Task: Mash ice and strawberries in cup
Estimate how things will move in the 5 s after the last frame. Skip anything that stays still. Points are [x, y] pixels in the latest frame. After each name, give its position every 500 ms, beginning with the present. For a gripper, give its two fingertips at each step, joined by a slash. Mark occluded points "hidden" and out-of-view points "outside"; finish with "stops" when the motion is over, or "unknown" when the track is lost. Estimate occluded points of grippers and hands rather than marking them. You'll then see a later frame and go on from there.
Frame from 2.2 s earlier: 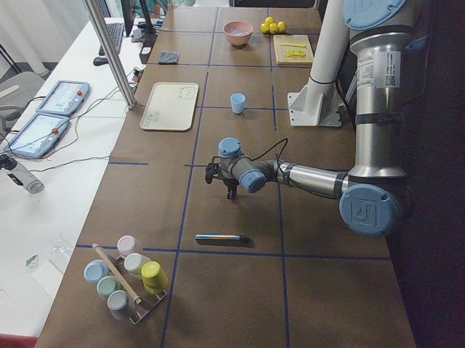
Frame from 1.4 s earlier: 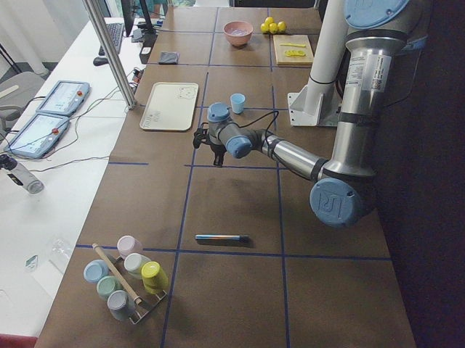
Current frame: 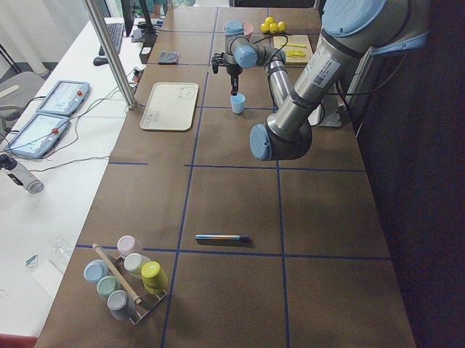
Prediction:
robot's left gripper: [234, 96]/[234, 92] [237, 92]/[236, 89] [237, 94]/[236, 87] [236, 103]/[237, 92] [217, 129]/[221, 116] [189, 169]/[196, 153] [178, 205]/[188, 185] [185, 233]/[192, 212] [196, 240]/[200, 219] [203, 242]/[206, 222] [206, 246]/[208, 229]

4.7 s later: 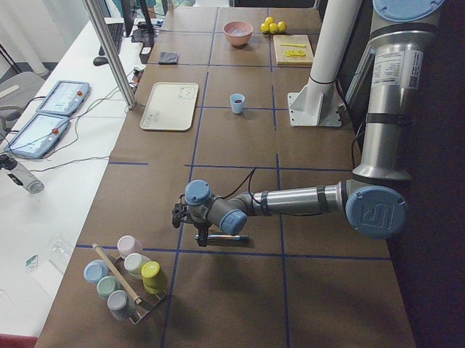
metal muddler with black tip: [222, 238] [222, 238] [218, 232] [207, 214] [195, 195] [181, 165] hidden hidden [231, 69] [234, 76] [237, 85]
robot's left gripper: [205, 244]/[207, 225] [206, 246]/[208, 230] [207, 245]/[208, 232] [204, 237]/[205, 231] [184, 199]/[187, 194] [163, 142]/[168, 138] [169, 95]/[174, 93] [192, 65]/[198, 64] [218, 52]/[224, 51] [229, 64]/[234, 63] [233, 73]/[239, 72]

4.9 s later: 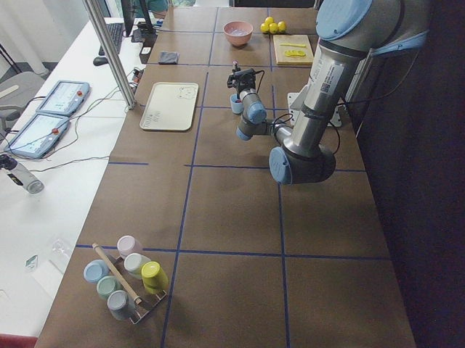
metal muddler with black tip: [237, 84] [236, 88] [235, 87] [233, 83] [231, 81] [231, 88] [230, 96] [225, 110] [220, 135] [219, 166] [219, 193]
robot's left gripper: [233, 71]/[238, 70] [233, 77]/[238, 75] [232, 79]/[237, 78] [230, 73]/[235, 72] [221, 67]/[226, 65] [218, 68]/[223, 65] [219, 80]/[223, 78] [211, 104]/[215, 102] [197, 133]/[200, 129] [202, 169]/[203, 165] [202, 200]/[203, 195]

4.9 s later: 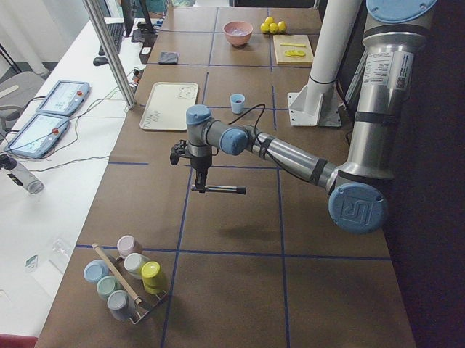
metal muddler with black tip: [219, 189] [219, 202] [220, 215] [220, 228] [220, 232] stops
robot's left gripper: [202, 193]/[204, 188] [203, 220]/[204, 214] [204, 231]/[205, 225] [205, 234]/[206, 228] [204, 235]/[205, 229] [204, 236]/[206, 226] [200, 236]/[206, 216] [187, 244]/[194, 221] [196, 257]/[200, 230] [197, 257]/[202, 230] [199, 255]/[203, 228]

